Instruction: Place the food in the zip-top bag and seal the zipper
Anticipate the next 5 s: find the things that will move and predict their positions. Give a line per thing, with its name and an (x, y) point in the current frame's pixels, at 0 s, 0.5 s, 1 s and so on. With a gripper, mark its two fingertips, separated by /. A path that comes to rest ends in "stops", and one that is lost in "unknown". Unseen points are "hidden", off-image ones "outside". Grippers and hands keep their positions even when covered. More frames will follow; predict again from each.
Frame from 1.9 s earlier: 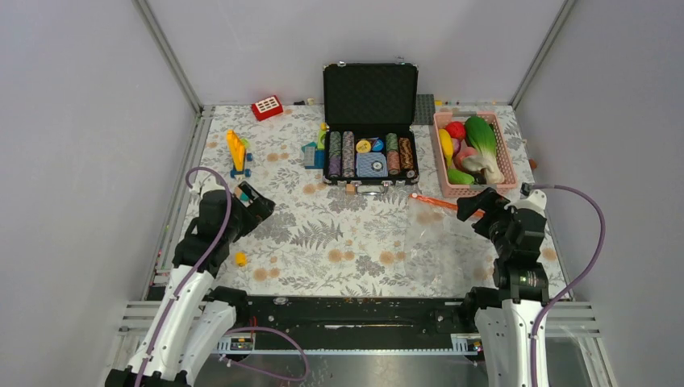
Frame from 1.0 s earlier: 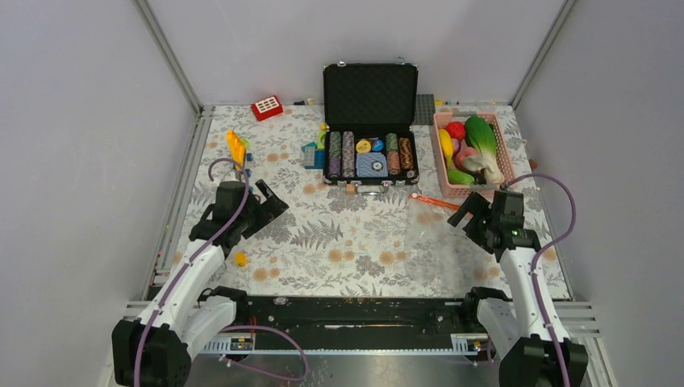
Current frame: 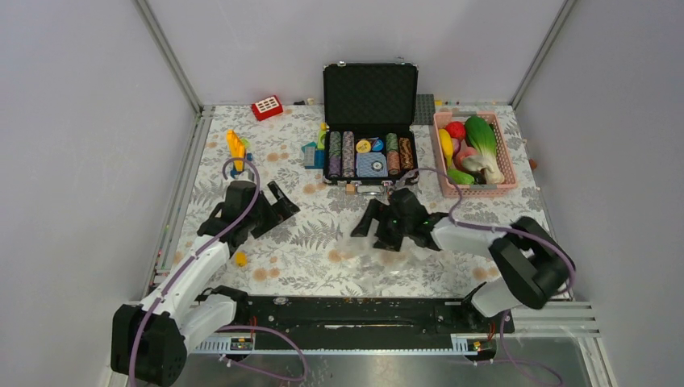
clear zip-top bag with orange zipper: (383, 248) (347, 244) (344, 244) (344, 244) (345, 237) (340, 225) (327, 203) (345, 211) (344, 197) (346, 203) (344, 203)
left gripper: (273, 182)/(299, 210) (274, 189)/(300, 216) (299, 200)/(316, 234) (304, 203)/(317, 236) (306, 205)/(317, 237) (305, 192)/(318, 226) (279, 170)/(298, 201) (282, 173)/(307, 202) (345, 201)/(359, 232) (356, 199)/(360, 226) (352, 208)/(355, 221)
right gripper: (352, 235)/(375, 248) (325, 224)/(350, 234) (381, 234)/(401, 242) (369, 240)/(393, 245) (371, 239)/(383, 241) (368, 220)/(373, 224) (365, 200)/(369, 204) (370, 205)/(375, 209) (357, 198)/(361, 202) stops

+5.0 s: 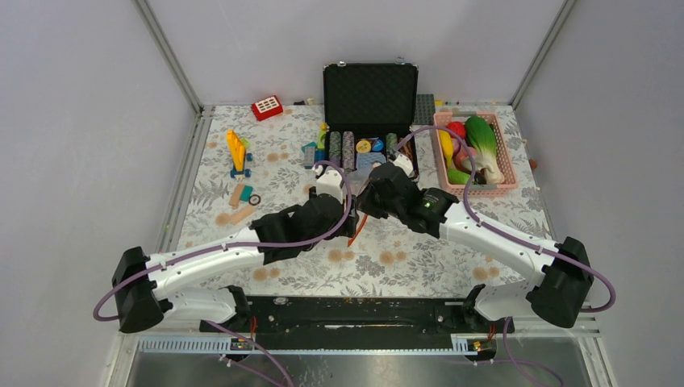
clear zip-top bag with orange zipper: (344, 203) (341, 201) (337, 199) (335, 200) (330, 205) (327, 214) (332, 219) (336, 225) (343, 227) (336, 206) (332, 195)
left gripper: (353, 207)/(356, 221) (344, 211)/(347, 220) (335, 213)/(339, 219) (329, 211)/(332, 216) (319, 210)/(323, 214) (311, 212)/(315, 216) (317, 214)/(320, 218) (323, 216)/(326, 221) (320, 221)/(323, 225) (314, 216)/(318, 221) (315, 211)/(318, 216)
right gripper: (357, 200)/(361, 204) (359, 192)/(376, 205) (360, 188)/(386, 207) (356, 197)/(368, 208) (355, 208)/(359, 214) (360, 217)/(365, 223) (363, 218)/(368, 223) (366, 218)/(371, 223) (383, 216)/(388, 222) (372, 208)/(385, 217) (397, 189)/(417, 192)

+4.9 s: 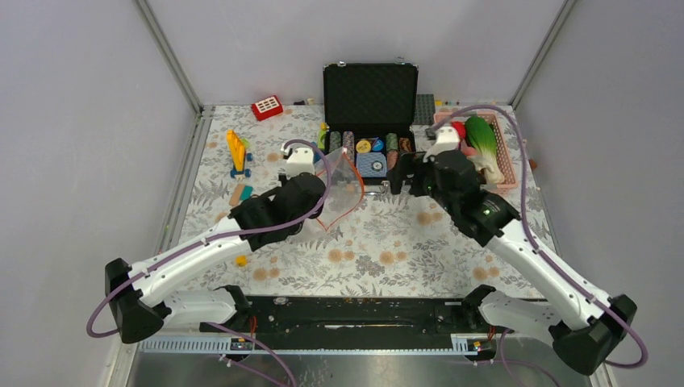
white toy mushroom: (467, 156) (467, 156) (467, 157) (467, 159) (468, 159) (471, 157) (435, 170) (398, 184) (360, 198) (344, 207) (330, 215)
right gripper: (393, 192)/(414, 196) (428, 161)/(447, 165) (451, 144)/(469, 149) (455, 151)/(472, 153) (460, 155)/(473, 155) (466, 154)/(474, 154) (435, 166)/(443, 168) (403, 179)/(409, 182) (371, 191)/(375, 197) (354, 194)/(359, 202) (349, 198)/(360, 204)

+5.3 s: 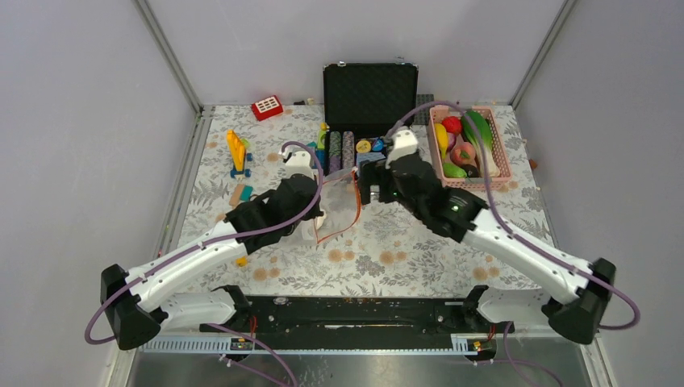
light green toy gourd: (453, 169) (453, 169) (453, 169) (453, 169) (453, 170) (452, 170) (457, 164) (462, 156) (433, 166) (383, 194) (357, 207)
right gripper: (363, 203)/(384, 202) (413, 162)/(433, 170) (444, 143)/(466, 157) (449, 150)/(472, 164) (447, 161)/(468, 172) (447, 166)/(463, 175) (452, 161)/(467, 171) (459, 153)/(473, 163) (434, 166)/(448, 176) (386, 199)/(402, 204) (358, 209)/(373, 211)

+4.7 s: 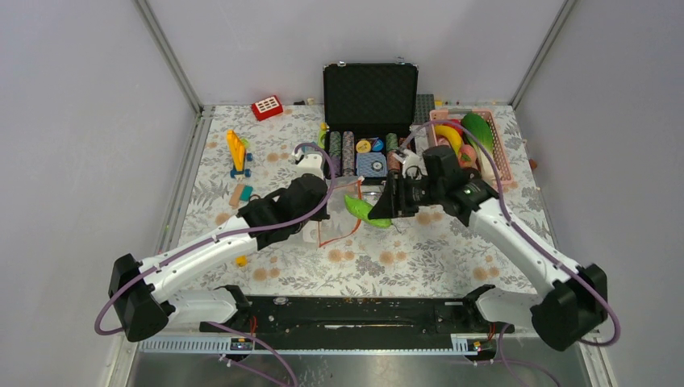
light green toy gourd: (367, 211) (348, 203) (336, 224) stops
yellow toy banana: (451, 139) (451, 139) (451, 139) (451, 139) (451, 139) (451, 139) (452, 140) (452, 142) (453, 143) (466, 152) (462, 151)
right gripper: (369, 215)/(385, 216) (348, 204)/(363, 206) (340, 201)/(363, 207) (366, 194)/(388, 197) (420, 148)/(442, 156) (439, 124)/(460, 130) (441, 125)/(462, 130) (442, 131)/(461, 136) (446, 137)/(461, 141) (457, 147)/(470, 150) (459, 151)/(471, 158)

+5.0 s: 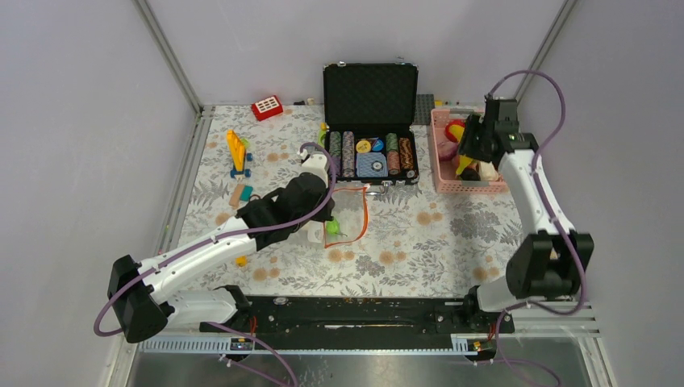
light green toy gourd: (332, 226) (332, 226) (334, 226) (342, 228) (344, 230) (346, 232) (345, 233) (341, 232) stops
yellow toy banana: (464, 150) (417, 188) (380, 215) (368, 210) (359, 213) (349, 217) (345, 218) stops
right gripper: (461, 150)/(472, 156) (417, 192)/(430, 196) (380, 221)/(394, 223) (364, 211)/(379, 215) (359, 212)/(378, 221) (354, 214)/(376, 227) (382, 199)/(404, 212) (427, 174)/(449, 185) (439, 157)/(462, 168) stops

